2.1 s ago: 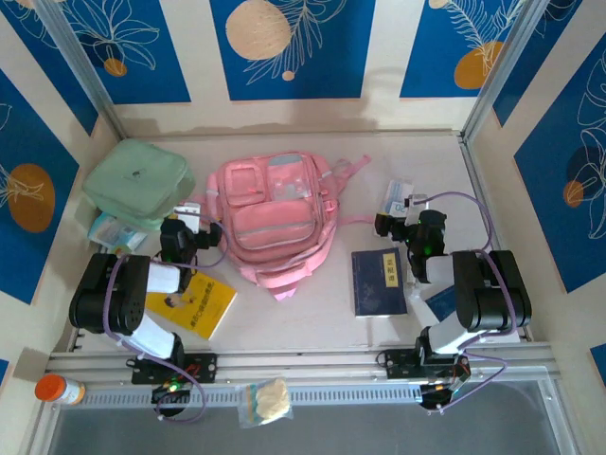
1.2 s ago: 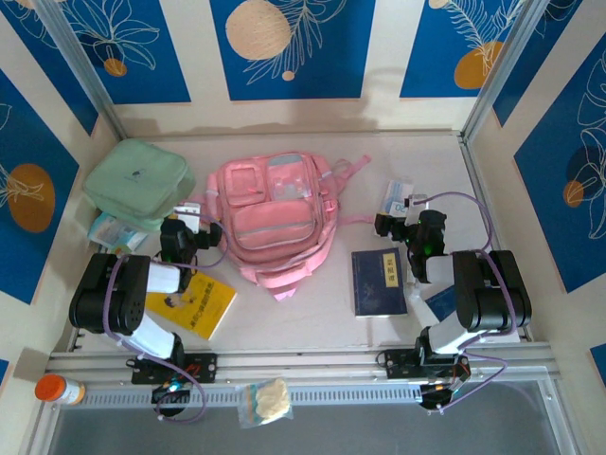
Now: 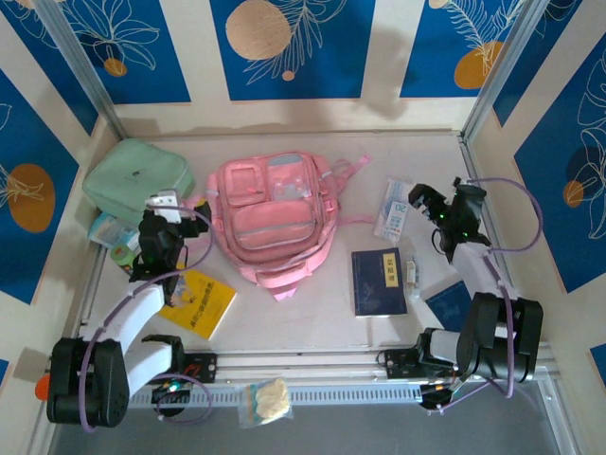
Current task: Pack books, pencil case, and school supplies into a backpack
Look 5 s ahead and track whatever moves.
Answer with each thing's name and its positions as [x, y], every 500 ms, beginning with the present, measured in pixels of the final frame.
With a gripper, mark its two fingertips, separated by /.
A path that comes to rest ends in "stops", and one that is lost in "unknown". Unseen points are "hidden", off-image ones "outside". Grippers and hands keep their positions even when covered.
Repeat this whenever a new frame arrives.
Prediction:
pink backpack: [275, 216] [275, 216] [275, 216] [275, 216] [274, 215] [282, 209] [288, 204] [290, 204] [289, 201] [289, 198] [296, 197]
left gripper: [203, 200]/[214, 209] [211, 205]/[219, 215] [254, 239]/[260, 251] [259, 252]/[264, 261] [266, 260]/[269, 267] [276, 247]/[279, 253] [277, 232]/[280, 238] [270, 231]/[274, 238] [292, 261]/[294, 268] [288, 247]/[290, 253] [267, 216]/[269, 222]
right gripper: [409, 200]/[415, 189] [384, 214]/[389, 204] [345, 245]/[347, 234] [325, 240]/[327, 229] [315, 234]/[317, 226] [320, 231]/[321, 225] [314, 234]/[315, 228] [303, 237]/[304, 230] [342, 211]/[345, 203] [342, 206]/[344, 202] [341, 223]/[342, 219]

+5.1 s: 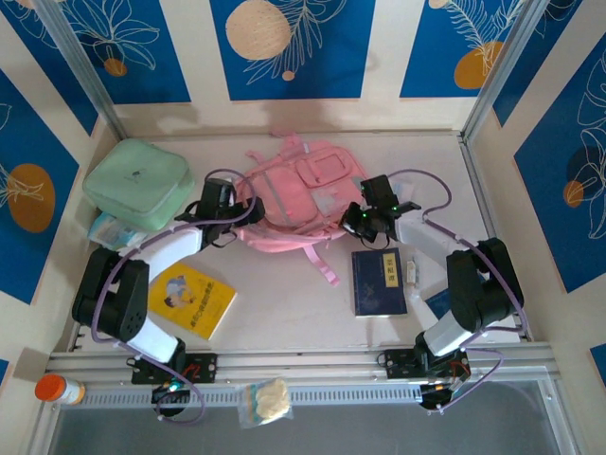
left gripper: [263, 209]/[265, 215] [274, 224]/[276, 233] [324, 273]/[324, 284] [326, 259]/[327, 271] [329, 245]/[330, 258] [329, 238]/[330, 248] [320, 240]/[321, 245] [307, 241]/[307, 245] [306, 245]/[306, 248] stops
right gripper: [341, 227]/[342, 223] [337, 227]/[338, 223] [335, 223]/[336, 219] [336, 220]/[337, 216] [337, 217]/[338, 213] [339, 219]/[336, 211] [344, 223]/[334, 210] [348, 217]/[336, 206] [356, 221]/[337, 202] [351, 222]/[334, 207] [345, 224]/[331, 211]

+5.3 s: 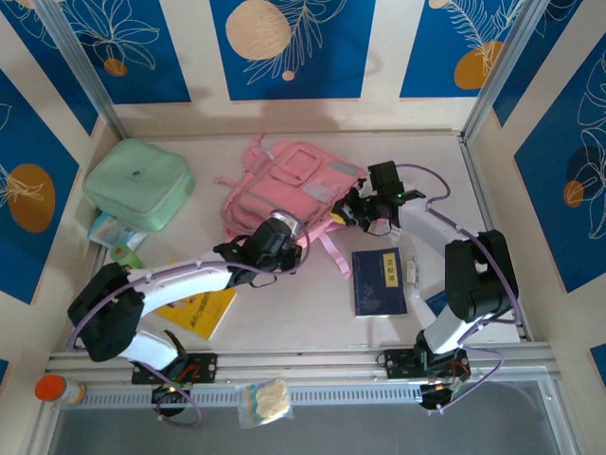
pink backpack: [290, 197] [292, 199] [294, 200] [291, 202] [286, 205] [285, 209] [286, 209] [290, 207] [294, 205] stops
left gripper: [302, 248]/[302, 252] [298, 250]/[298, 254] [295, 252]/[295, 256] [288, 257]/[288, 260] [278, 263]/[278, 266] [277, 260]/[277, 264] [282, 258]/[282, 262] [271, 247]/[271, 251] [260, 236]/[260, 240] [250, 233]/[251, 237] [242, 240]/[244, 247]
right gripper: [342, 225]/[329, 214] [336, 237]/[319, 221] [330, 250]/[309, 228] [331, 245]/[312, 227] [337, 227]/[325, 220] [348, 237]/[324, 220] [317, 267]/[293, 246] [328, 260]/[309, 245] [338, 253]/[326, 244] [338, 250]/[330, 244] [321, 252]/[316, 245]

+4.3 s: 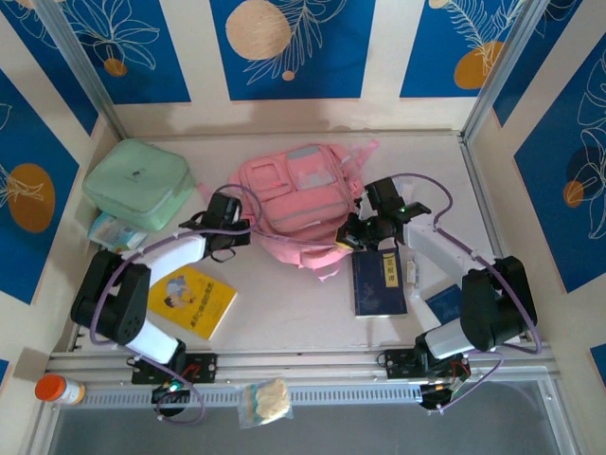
yellow book: [190, 299] [190, 299] [190, 299] [190, 299] [190, 299] [190, 299] [192, 298] [202, 295] [246, 283] stops
left gripper: [254, 229]/[254, 233] [245, 237]/[246, 243] [237, 245]/[239, 253] [209, 266]/[214, 273] [190, 280]/[195, 286] [184, 286]/[187, 290] [191, 286]/[194, 288] [206, 281]/[209, 284] [241, 252]/[244, 256] [233, 261]/[236, 265] [232, 274]/[234, 277]
right gripper: [345, 249]/[336, 244] [327, 251]/[322, 244] [310, 254]/[307, 245] [282, 272]/[280, 264] [267, 280]/[264, 271] [262, 278]/[259, 269] [259, 278]/[256, 269] [258, 278]/[255, 269] [254, 279]/[251, 270] [252, 290]/[248, 280] [248, 294]/[244, 284]

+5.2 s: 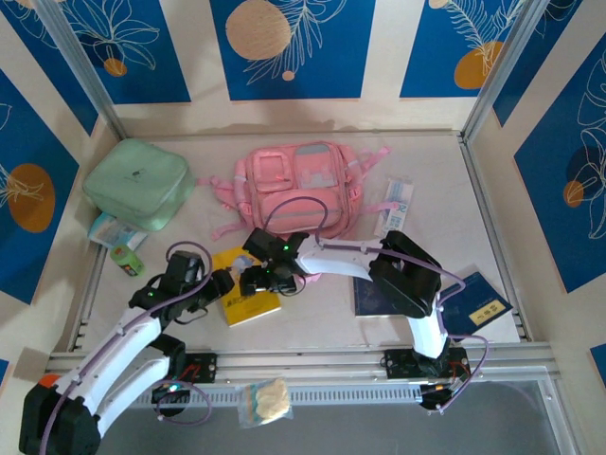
yellow book: [245, 284] [241, 284] [240, 284] [235, 284] [233, 281] [233, 273] [232, 266] [232, 259] [258, 234] [285, 209] [296, 197]
left gripper: [233, 281]/[235, 283] [230, 284]/[232, 287] [229, 288]/[231, 291] [225, 292]/[227, 295] [224, 292]/[226, 295] [219, 278]/[221, 282] [213, 264]/[216, 270] [207, 249]/[211, 257] [239, 235]/[242, 244] [271, 220]/[273, 232] [284, 212]/[286, 223]
right gripper: [246, 295]/[241, 284] [245, 294]/[241, 285] [244, 295]/[240, 286] [238, 293]/[235, 286] [231, 279]/[230, 275] [235, 273]/[235, 270] [240, 268]/[240, 265] [244, 263]/[244, 260] [273, 238]/[273, 234] [302, 213]/[302, 209] [316, 205]/[316, 201]

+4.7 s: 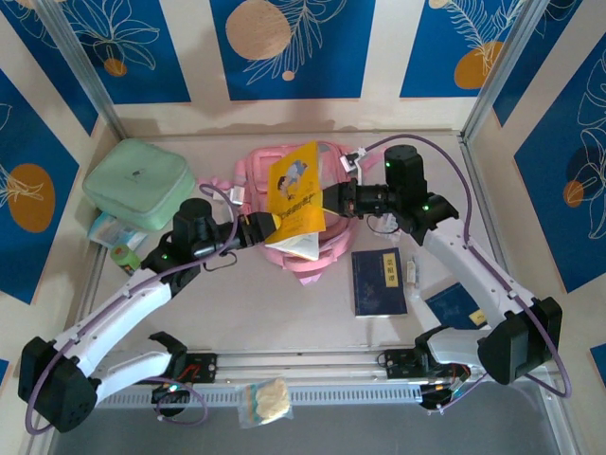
yellow book: [295, 199] [297, 196] [301, 193] [311, 189] [318, 190] [322, 193] [326, 196] [369, 212] [376, 219] [373, 220] [368, 231]
left gripper: [283, 214]/[285, 227] [285, 211]/[287, 221] [288, 209]/[290, 217] [295, 208]/[296, 213] [297, 210]/[298, 216] [297, 215]/[299, 223] [297, 219]/[299, 230] [299, 237]/[293, 247] [311, 239]/[300, 246] [306, 237]/[303, 240] [298, 225]/[295, 228]
right gripper: [313, 203]/[313, 199] [318, 207]/[318, 203] [324, 212]/[322, 205] [331, 219]/[323, 204] [336, 221]/[328, 206] [340, 218]/[336, 208] [344, 216]/[344, 211] [376, 229]/[376, 225] [381, 236]/[381, 232] [379, 237]/[379, 233] [375, 246]/[375, 242]

